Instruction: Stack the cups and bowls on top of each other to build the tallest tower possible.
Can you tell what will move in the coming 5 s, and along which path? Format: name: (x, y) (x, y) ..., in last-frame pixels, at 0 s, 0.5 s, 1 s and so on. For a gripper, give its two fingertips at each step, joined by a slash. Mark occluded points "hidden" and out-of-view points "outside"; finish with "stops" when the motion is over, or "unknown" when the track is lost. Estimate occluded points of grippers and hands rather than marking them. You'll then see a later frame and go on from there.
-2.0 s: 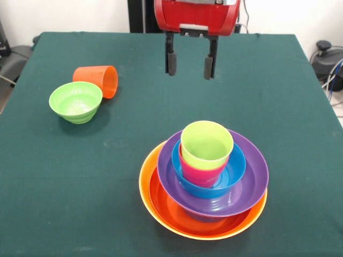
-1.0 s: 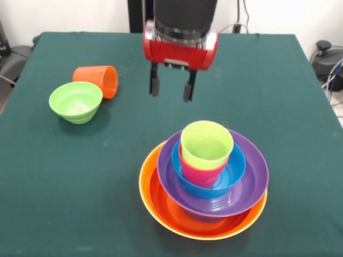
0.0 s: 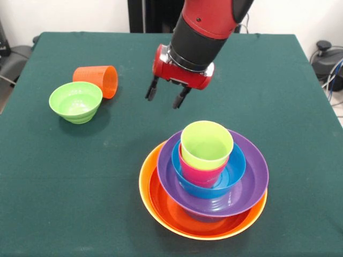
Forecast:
gripper: (175, 108)/(156, 102) (161, 103)/(142, 95) (153, 107)/(135, 97) (150, 102)/(133, 93) (140, 96)/(122, 85) (132, 88)/(114, 76) (122, 78)/(104, 65) (117, 73)/(99, 60) (116, 85)/(100, 74) (114, 90)/(98, 79) (106, 88)/(91, 77)

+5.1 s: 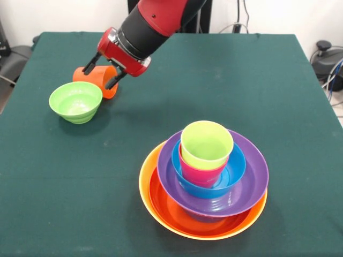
orange cup: (96, 81) (96, 81) (96, 78) (98, 75) (105, 77) (105, 77) (107, 82) (111, 89) (117, 93) (125, 94) (135, 95)
green bowl: (76, 102) (76, 102) (76, 102) (76, 102) (76, 102) (76, 102) (73, 104) (70, 107) (73, 110) stops
gripper: (106, 87)/(90, 77) (108, 90)/(92, 80) (108, 92)/(94, 82) (107, 90)/(93, 80) (93, 79)/(92, 78) (93, 79)/(93, 79) (93, 82)/(93, 81) (92, 85)/(92, 85) (103, 95)/(103, 95) (108, 93)/(108, 93) (120, 97)/(120, 97)

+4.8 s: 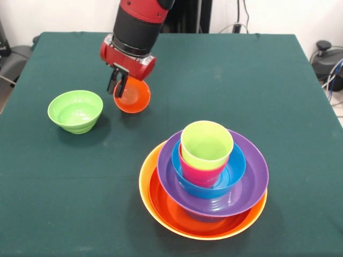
orange cup: (132, 95) (139, 96) (147, 100) (161, 102) (170, 104) (171, 103) (171, 100) (164, 101) stops
gripper: (116, 96)/(116, 96) (124, 99)/(124, 99) (130, 103)/(130, 103) (147, 106)/(147, 106) (155, 106)/(155, 106) (155, 106)/(155, 106) (155, 101)/(153, 100) (161, 95)/(143, 91) (159, 93)/(140, 89) (146, 85)/(128, 80) (132, 87)/(115, 81)

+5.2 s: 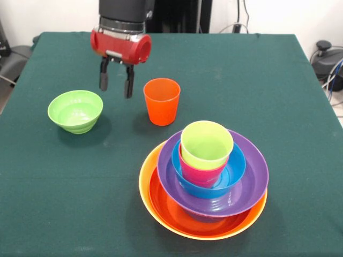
green bowl: (76, 111) (76, 111) (76, 111) (76, 111) (75, 111) (74, 109) (67, 109) (66, 110) (70, 113) (74, 118) (95, 100)
gripper: (126, 94)/(109, 88) (119, 118)/(101, 112) (115, 127)/(97, 121) (94, 120)/(78, 113) (77, 117)/(62, 109) (92, 122)/(77, 115) (98, 123)/(83, 117) (100, 124)/(85, 117) (93, 121)/(93, 121) (93, 117)/(93, 117) (116, 103)/(116, 103)

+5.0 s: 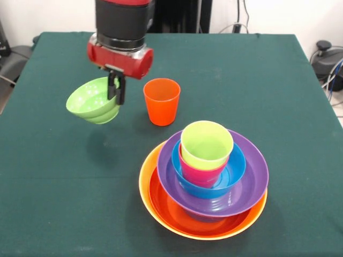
green bowl: (95, 100) (107, 96) (112, 82) (131, 58) (179, 65) (205, 112) (190, 133) (187, 135) (204, 121) (216, 97) (219, 97)
gripper: (116, 104)/(116, 104) (134, 100)/(134, 100) (143, 91)/(143, 91) (177, 53)/(177, 53) (244, 66)/(244, 66) (259, 123)/(259, 123) (231, 148)/(231, 148) (229, 149)/(229, 149) (251, 138)/(251, 138) (265, 105)/(265, 105) (268, 105)/(268, 105)

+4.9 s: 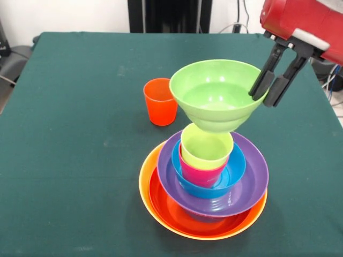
green bowl: (219, 94) (218, 107) (203, 105) (196, 103) (203, 117) (213, 133) (211, 139) (210, 138) (212, 135) (219, 134) (222, 132)
lime green cup: (206, 148) (206, 148) (206, 148) (206, 148) (206, 148) (206, 148) (207, 153) (209, 156) (210, 154) (212, 153) (213, 153)
pink cup: (203, 160) (203, 160) (203, 160) (203, 160) (203, 160) (203, 160) (205, 163) (207, 165) (208, 164) stops
gripper: (267, 103)/(267, 103) (266, 114)/(266, 114) (249, 113)/(249, 113) (241, 111)/(241, 111) (249, 122)/(249, 122) (255, 142)/(255, 142) (253, 149)/(253, 149) (250, 148)/(250, 148) (253, 146)/(253, 146) (262, 142)/(262, 142) (264, 140)/(264, 140)

